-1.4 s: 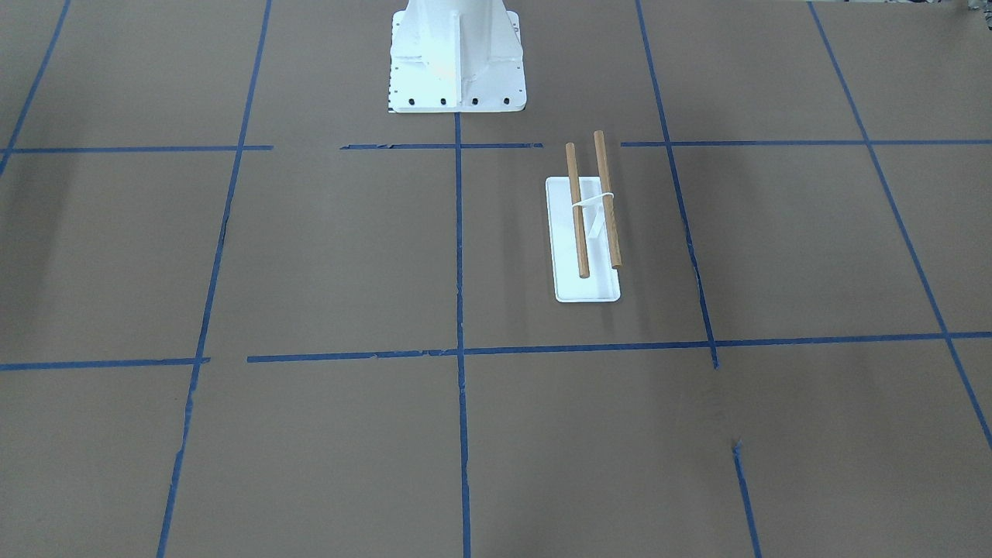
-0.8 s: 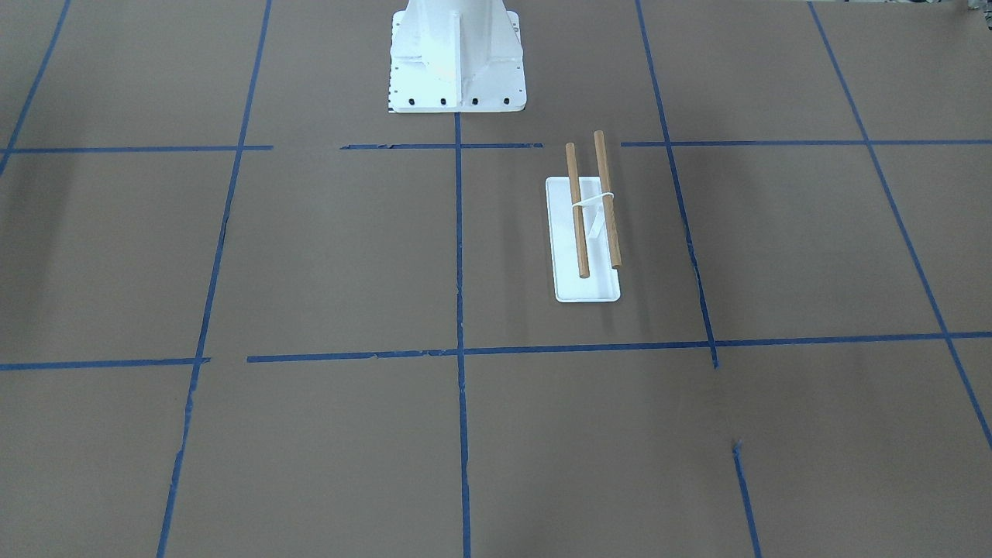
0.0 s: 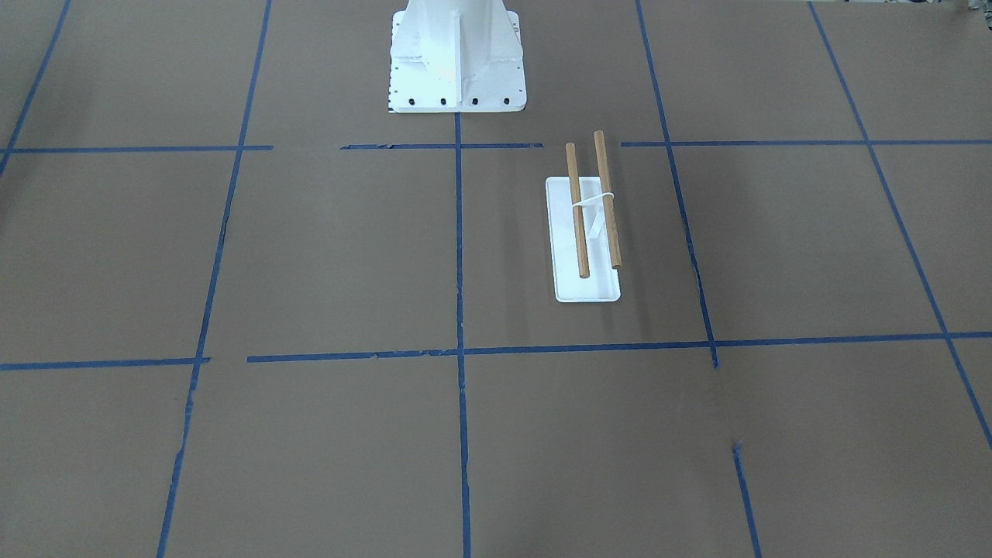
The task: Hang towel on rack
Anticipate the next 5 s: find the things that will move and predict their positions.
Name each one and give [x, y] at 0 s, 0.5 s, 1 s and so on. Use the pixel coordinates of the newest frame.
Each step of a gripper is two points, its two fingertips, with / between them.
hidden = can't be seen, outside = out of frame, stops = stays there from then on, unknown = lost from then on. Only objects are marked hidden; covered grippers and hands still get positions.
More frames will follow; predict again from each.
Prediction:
purple towel: hidden hidden hidden hidden hidden [2, 364] [104, 342] [217, 319] [295, 292] [354, 263] [413, 235]
robot's left gripper: outside outside outside outside outside outside outside/[932, 239] [824, 247]/[769, 236] [619, 209]/[570, 218] [523, 215]/[476, 236] [501, 231]/[462, 256]
robot's right gripper: outside outside outside outside outside outside [23, 296]/[18, 299] [183, 273]/[178, 276] [308, 240]/[304, 244] [405, 201]/[402, 204] [429, 177]/[426, 180]

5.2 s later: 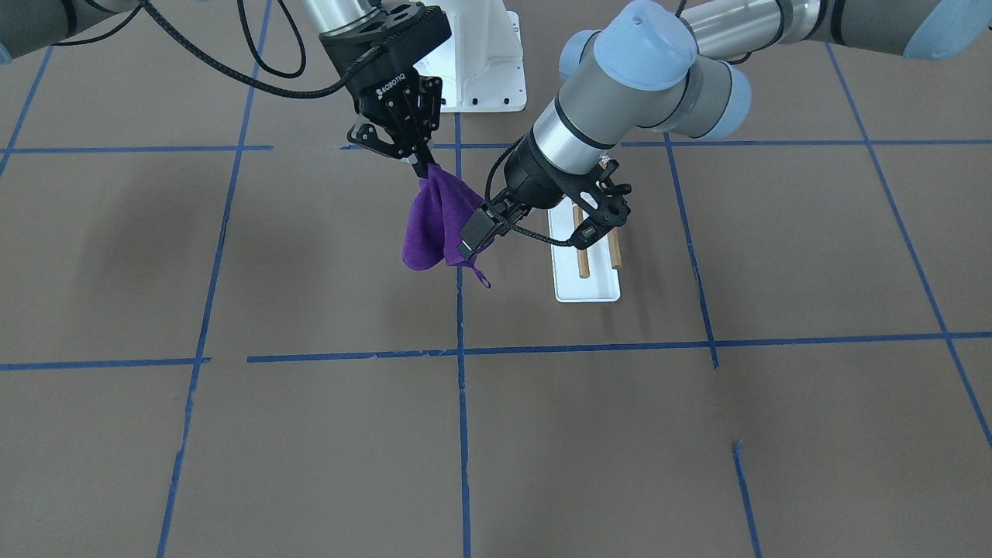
purple towel: [440, 222] [469, 246] [498, 271] [527, 265] [558, 247] [576, 229] [584, 227] stops
robot's left gripper: [498, 231]/[461, 254] [480, 244]/[476, 246] [491, 238]/[490, 239] [537, 224]/[536, 224] [598, 199]/[596, 199] [667, 208]/[666, 208] [687, 215]/[672, 215] [755, 223]/[703, 215] [918, 243]/[852, 229] outside/[990, 218] outside
robot's right gripper: [431, 174]/[428, 177] [432, 173]/[429, 176] [431, 170]/[414, 184] [393, 162]/[340, 197] [342, 195]/[279, 227] [296, 219]/[231, 252] [274, 229]/[208, 263] [192, 246]/[120, 280] outside outside outside

